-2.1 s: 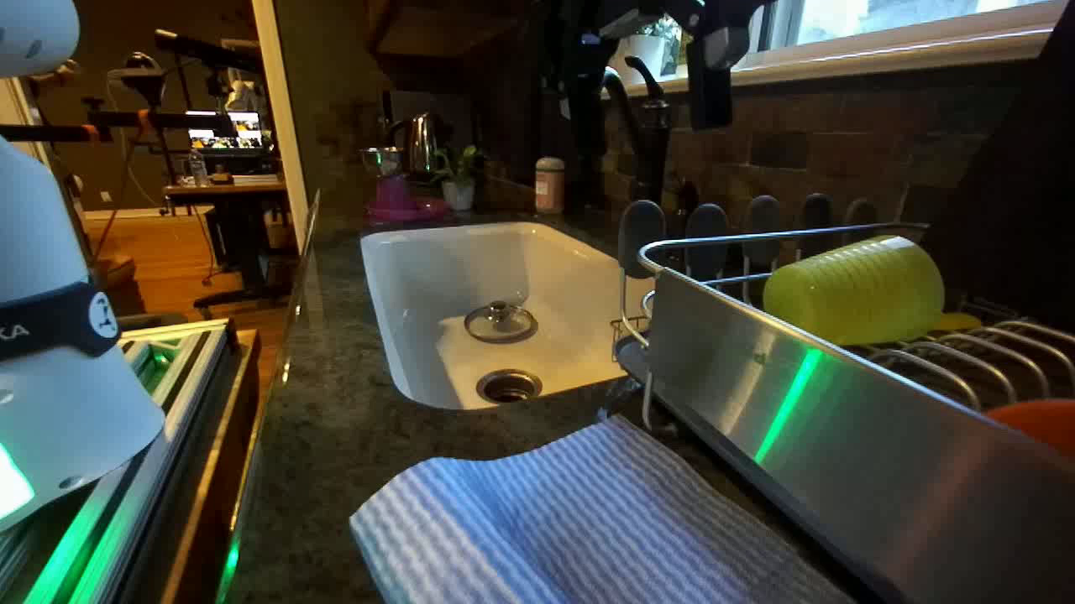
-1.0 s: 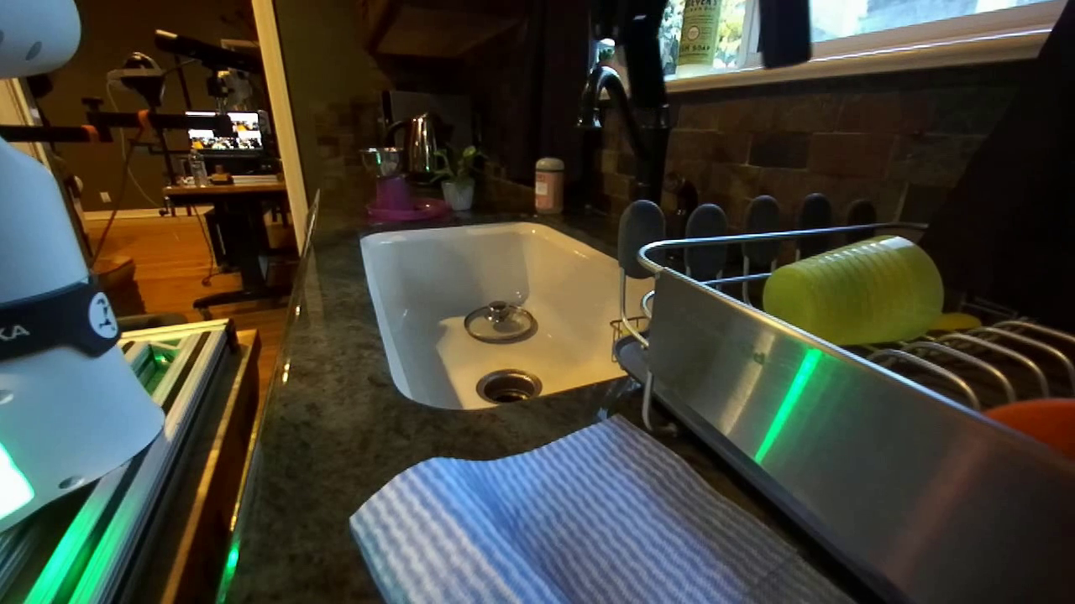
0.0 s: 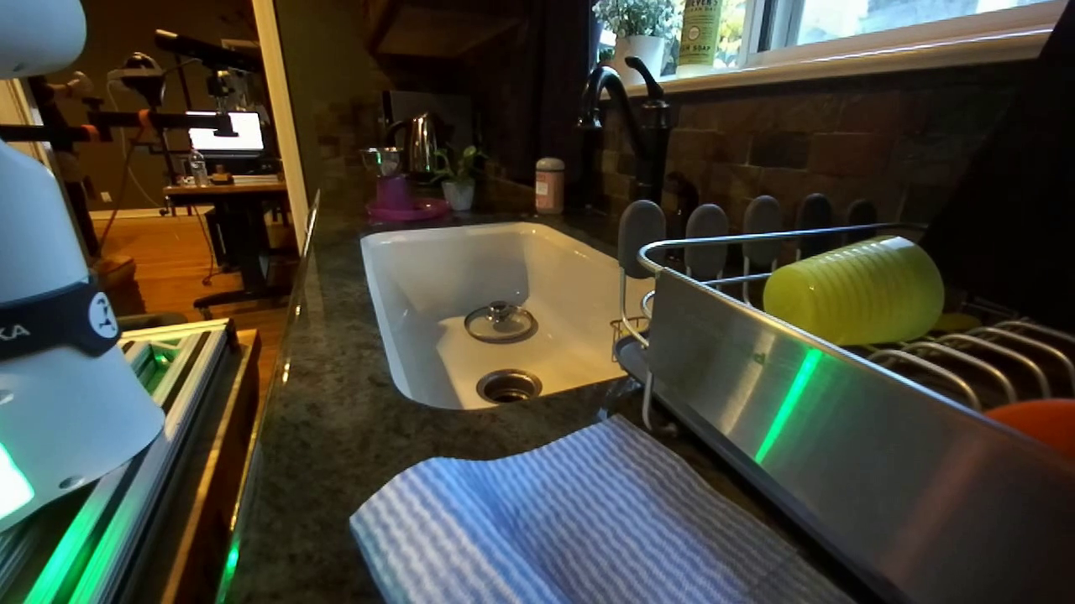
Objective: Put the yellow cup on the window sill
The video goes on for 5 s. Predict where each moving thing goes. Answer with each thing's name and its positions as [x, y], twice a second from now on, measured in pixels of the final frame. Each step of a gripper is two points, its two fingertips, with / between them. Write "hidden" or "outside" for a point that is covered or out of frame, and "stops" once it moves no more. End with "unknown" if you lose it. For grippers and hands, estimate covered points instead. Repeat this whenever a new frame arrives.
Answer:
yellow plastic cup: [853, 292] [853, 292] [853, 292] [853, 292] [853, 292] [853, 292] [844, 282] [842, 282] [915, 240] [952, 49] [838, 3]
green utensil: [951, 322] [951, 322] [951, 322] [951, 322] [951, 322] [951, 322] [945, 321] [933, 311] [966, 302] [977, 321] [978, 322]
black robot gripper: outside outside [804, 45]/[982, 82] [812, 141]/[956, 197] [828, 219]/[945, 278] [828, 237]/[930, 290] [784, 207]/[879, 255] [800, 225]/[834, 241] [868, 183]/[889, 191] outside outside

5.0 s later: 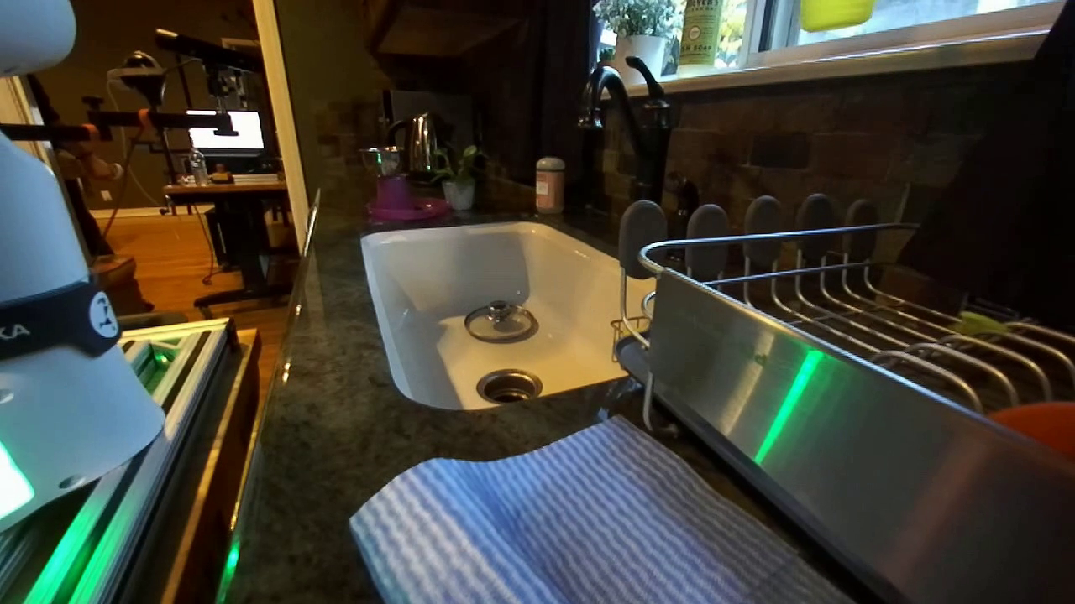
yellow plastic cup: [838, 3] [837, 0] hidden hidden hidden hidden [893, 4] [905, 10] stops

